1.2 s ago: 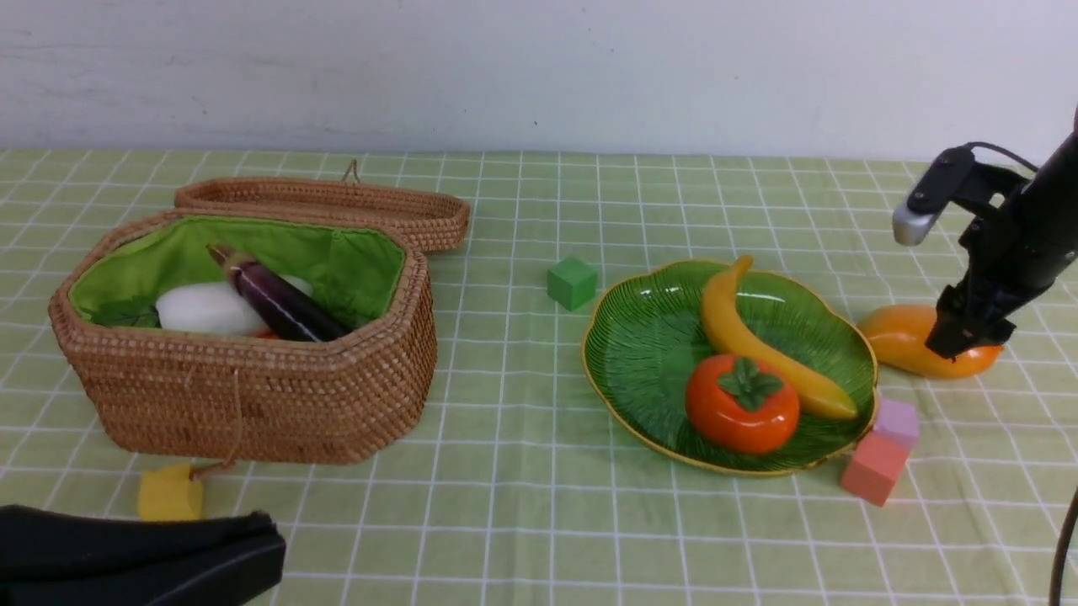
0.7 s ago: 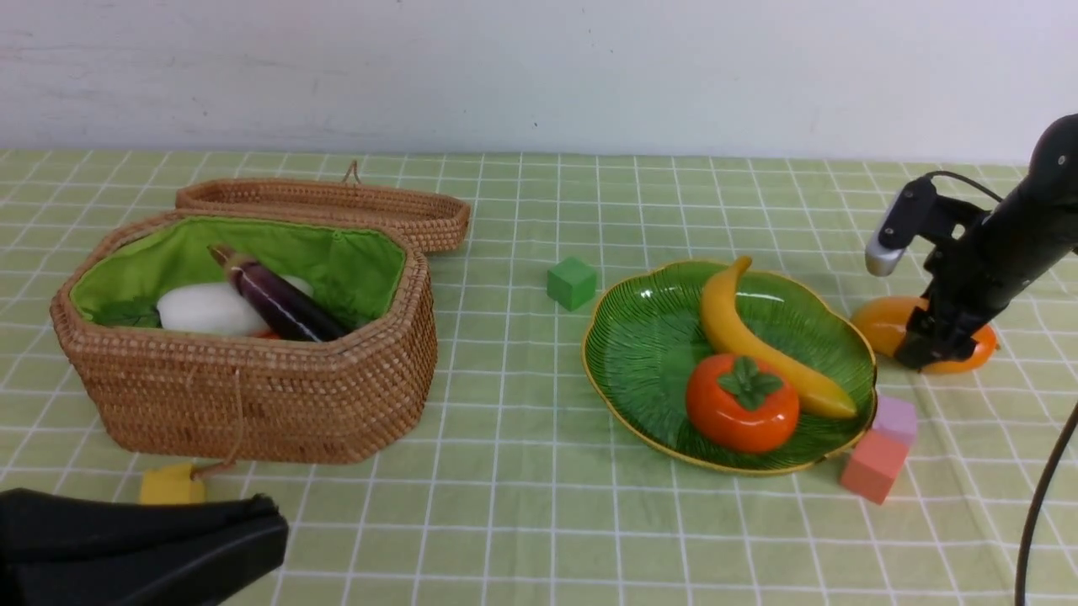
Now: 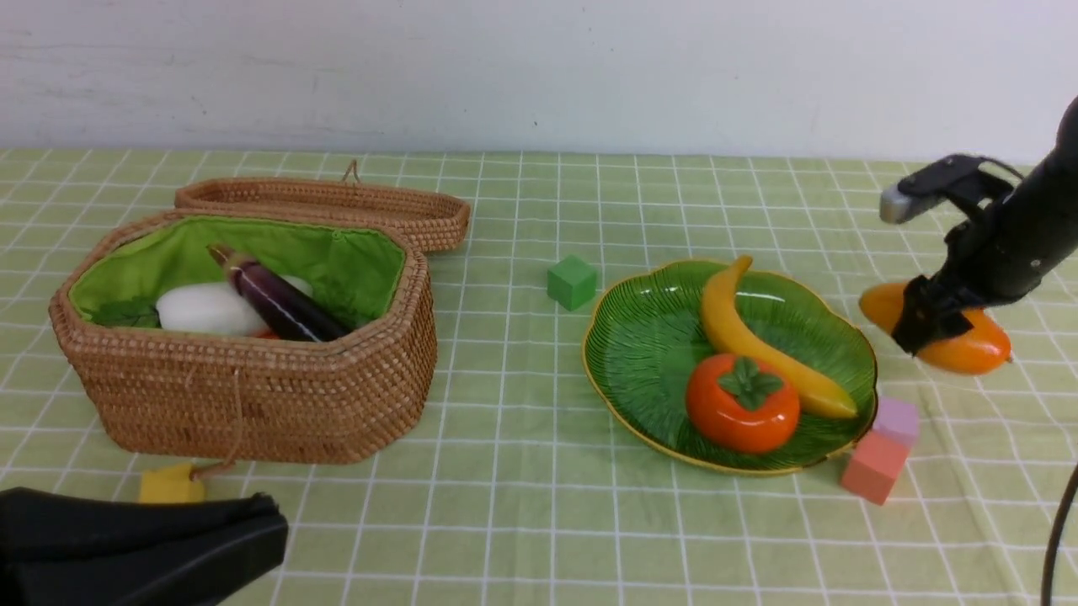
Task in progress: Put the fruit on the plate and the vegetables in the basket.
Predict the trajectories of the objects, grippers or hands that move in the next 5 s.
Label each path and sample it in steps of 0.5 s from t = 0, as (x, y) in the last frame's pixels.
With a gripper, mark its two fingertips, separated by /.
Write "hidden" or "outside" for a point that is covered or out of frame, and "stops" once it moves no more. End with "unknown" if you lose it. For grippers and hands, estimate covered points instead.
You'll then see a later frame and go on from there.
orange mango: (935, 328) (709, 299) (665, 305) (679, 322) (660, 333) stops
robot's left gripper: (273, 529)/(273, 530) (182, 316)/(182, 317) (192, 334)/(194, 336) (190, 338)/(195, 343) (83, 544)/(87, 549) outside outside outside outside (135, 595)/outside outside
robot's right gripper: (899, 339)/(947, 311) (631, 294)/(679, 266) (629, 317)/(688, 293) (780, 224)/(819, 209) (1070, 410)/(1074, 410) outside outside outside stops

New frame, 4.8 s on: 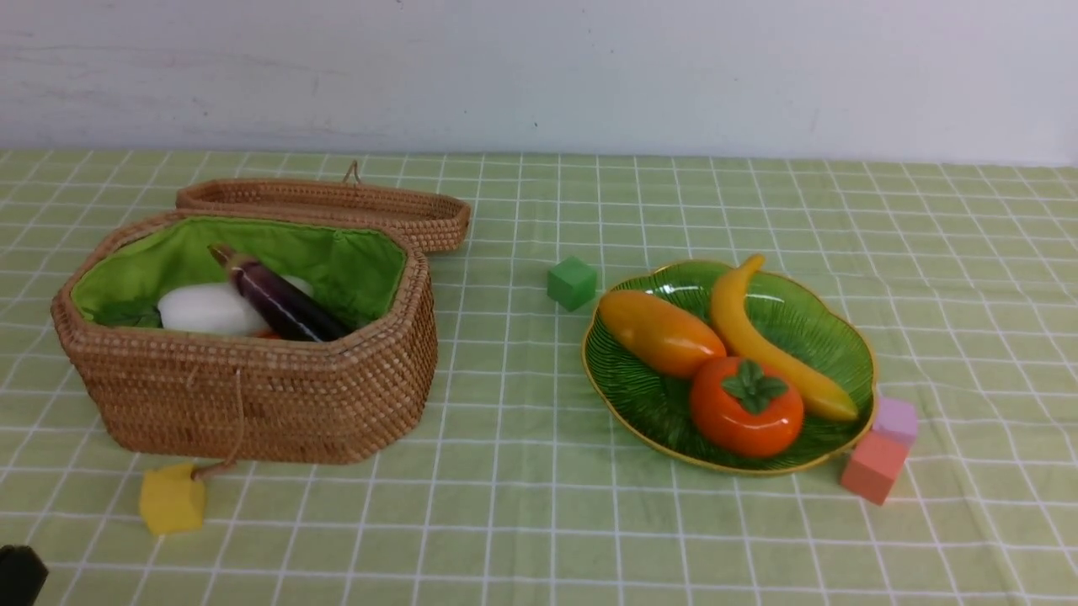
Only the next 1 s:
robot's left gripper: (34, 566)/(34, 566) outside outside

